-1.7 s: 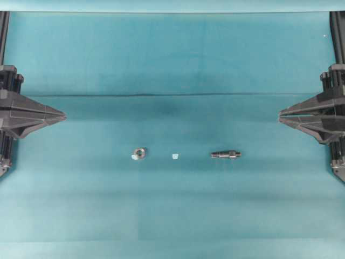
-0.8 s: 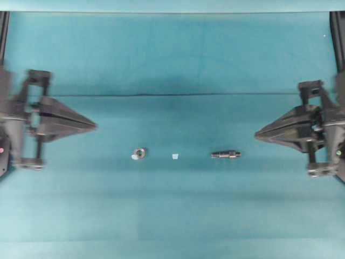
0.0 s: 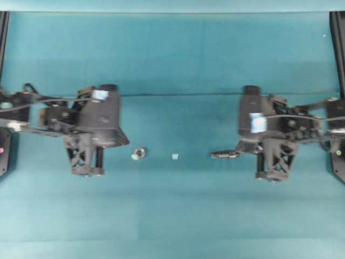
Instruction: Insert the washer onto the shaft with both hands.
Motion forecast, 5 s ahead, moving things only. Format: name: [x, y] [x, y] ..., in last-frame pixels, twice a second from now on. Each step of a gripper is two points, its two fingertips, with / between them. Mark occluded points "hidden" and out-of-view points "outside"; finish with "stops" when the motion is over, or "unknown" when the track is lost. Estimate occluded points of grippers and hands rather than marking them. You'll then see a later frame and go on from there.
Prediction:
robot's left gripper: [131, 142]/[131, 143] [136, 150]/[136, 151] [137, 146]/[137, 153] [140, 134]/[139, 164] [140, 138]/[139, 166] [142, 140]/[141, 167] [146, 140]/[145, 167] stops
robot's right gripper: [239, 148]/[239, 148] [230, 150]/[230, 150] [232, 152]/[233, 143] [233, 162]/[233, 127] [233, 166]/[232, 133] [232, 170]/[230, 137] stops

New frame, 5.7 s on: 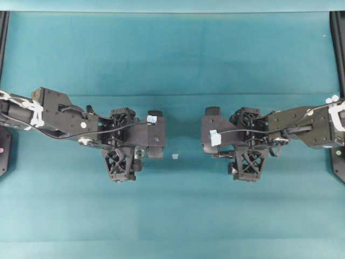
small metal washer: [140, 153] [140, 153] [140, 154] [140, 154] [139, 156] hidden [147, 154] [149, 153] [152, 154] [159, 156] [168, 159]
dark metal shaft: [226, 155] [226, 155] [225, 154] [225, 154] [225, 154] [217, 153] [217, 151] [216, 153] [212, 159] [207, 163] [201, 165]
robot's left gripper: [146, 140]/[146, 167] [146, 140]/[147, 167] [145, 149]/[145, 161] [144, 150]/[144, 162] [145, 151]/[145, 162] [148, 148]/[148, 160] [154, 148]/[154, 161] [153, 145]/[153, 158] [155, 145]/[155, 158] [160, 149]/[160, 162] [170, 150]/[170, 163]
robot's right gripper: [231, 168]/[232, 139] [231, 167]/[231, 139] [231, 154]/[231, 151] [230, 155]/[230, 153] [229, 155]/[229, 153] [221, 154]/[221, 151] [221, 154]/[222, 151] [221, 155]/[222, 153] [218, 162]/[218, 159] [210, 166]/[210, 163] [206, 167]/[206, 164]

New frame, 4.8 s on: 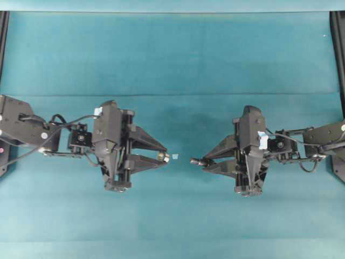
small metal washer: [164, 157] [172, 161] [174, 163] [180, 165] [182, 166] [185, 167] stops
dark metal shaft: [204, 162] [197, 168] [192, 167] [190, 167] stops
robot's left gripper: [166, 149]/[166, 163] [175, 153]/[175, 166] [178, 156]/[178, 169] [182, 157]/[182, 170] [185, 159]/[184, 172] [189, 160]/[188, 174] [191, 161]/[190, 174] [191, 161]/[191, 174] [190, 151]/[190, 185] [183, 150]/[183, 184] [149, 143]/[148, 178]
robot's right gripper: [208, 166]/[208, 163] [203, 171]/[203, 168] [198, 171]/[198, 168] [196, 171]/[196, 168] [194, 170]/[194, 168] stops

